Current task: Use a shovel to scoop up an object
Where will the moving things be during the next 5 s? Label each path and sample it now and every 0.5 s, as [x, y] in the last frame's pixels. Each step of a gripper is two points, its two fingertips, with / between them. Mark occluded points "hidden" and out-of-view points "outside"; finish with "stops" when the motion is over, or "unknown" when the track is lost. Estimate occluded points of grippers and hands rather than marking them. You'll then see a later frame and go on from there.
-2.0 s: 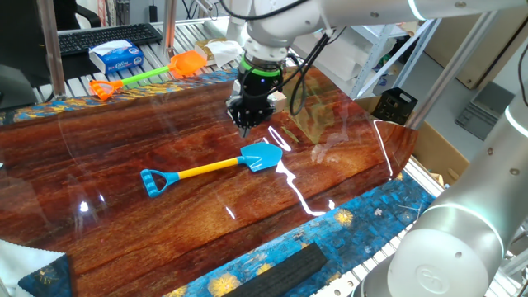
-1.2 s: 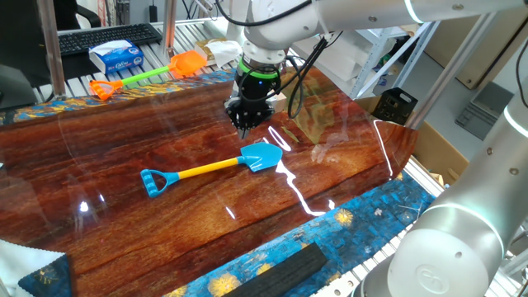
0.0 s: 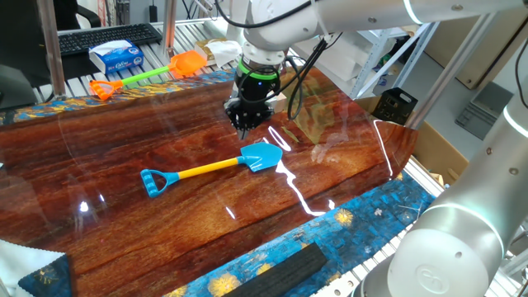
gripper: [240, 139]/[240, 139] [240, 139]/[240, 139] [239, 140]/[239, 140] [237, 142]/[237, 142] [231, 150]/[231, 150] [221, 156]/[221, 156] [209, 154]/[217, 161] [202, 151]/[209, 160] stops

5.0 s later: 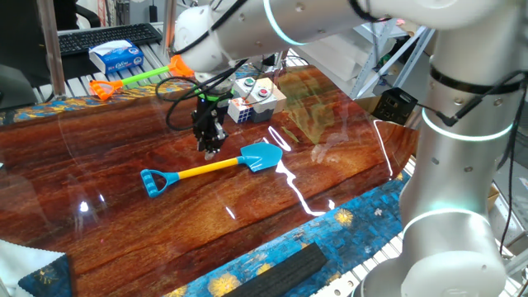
gripper: [201, 150]/[207, 157] [207, 154]/[207, 154] [204, 154]/[204, 154] [205, 154]/[205, 154] [202, 155]/[204, 157] [199, 152]/[208, 164] [195, 151]/[211, 169] [196, 155]/[211, 173] [196, 157]/[212, 175] [197, 159]/[212, 177] [198, 161]/[212, 177]

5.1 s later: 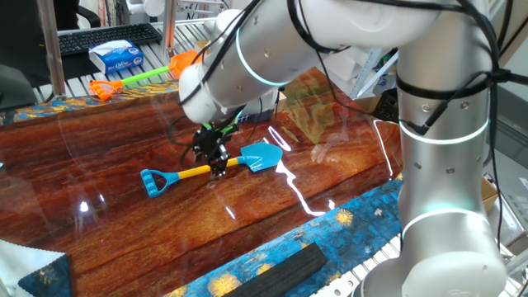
blue toy shovel with yellow shaft: [213, 167] [211, 167] [208, 166] [205, 165] [201, 157] [182, 139] [173, 127] [166, 117] [162, 116] [157, 114] [157, 113]
gripper: [198, 161]/[212, 177] [203, 167]/[208, 172] [203, 168]/[206, 171] [201, 165]/[204, 169] [192, 154]/[195, 157] [176, 139]/[179, 142] [164, 124]/[167, 127] [160, 120]/[162, 123] [157, 118]/[159, 122] stops

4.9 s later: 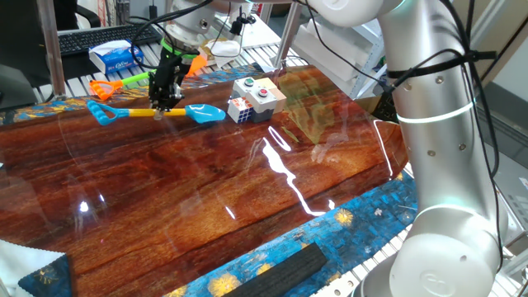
blue toy shovel with yellow shaft: [157, 113] [158, 115] [160, 117] [163, 118] [169, 119] [175, 119] [181, 119] [185, 119] [186, 119] [187, 122] [189, 127]
gripper: [154, 116]/[156, 119] [155, 118]/[158, 121] [157, 120]/[159, 123] [159, 122]/[161, 126] [165, 122]/[167, 125] [172, 123]/[175, 126] [177, 123]/[180, 126] [182, 121]/[185, 124] [183, 121]/[186, 124] [182, 124]/[185, 127] [185, 129]/[188, 132]

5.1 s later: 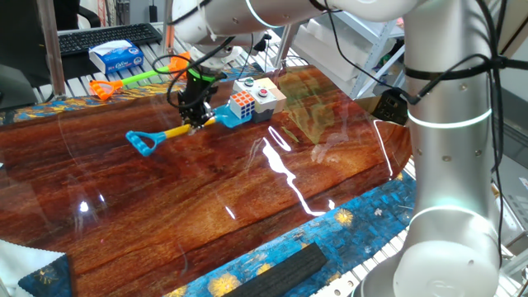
blue toy shovel with yellow shaft: [190, 128] [200, 137] [208, 145] [208, 149] [208, 150] [208, 150] [208, 150] [208, 150] [209, 153] [215, 160] [222, 168]
Rubik's cube: [243, 105] [251, 112] [259, 117] [258, 120] [255, 121] [257, 122] [259, 123] [261, 124] [264, 129] [268, 135] [271, 140]
gripper: [187, 130]/[190, 134] [196, 139]/[199, 142] [205, 146]/[208, 150] [205, 150]/[208, 153] [204, 152]/[208, 155] [204, 152]/[208, 155] [205, 152]/[208, 155] [204, 152]/[208, 155] [205, 154]/[208, 158] [212, 163]/[215, 166] [218, 171]/[221, 174]

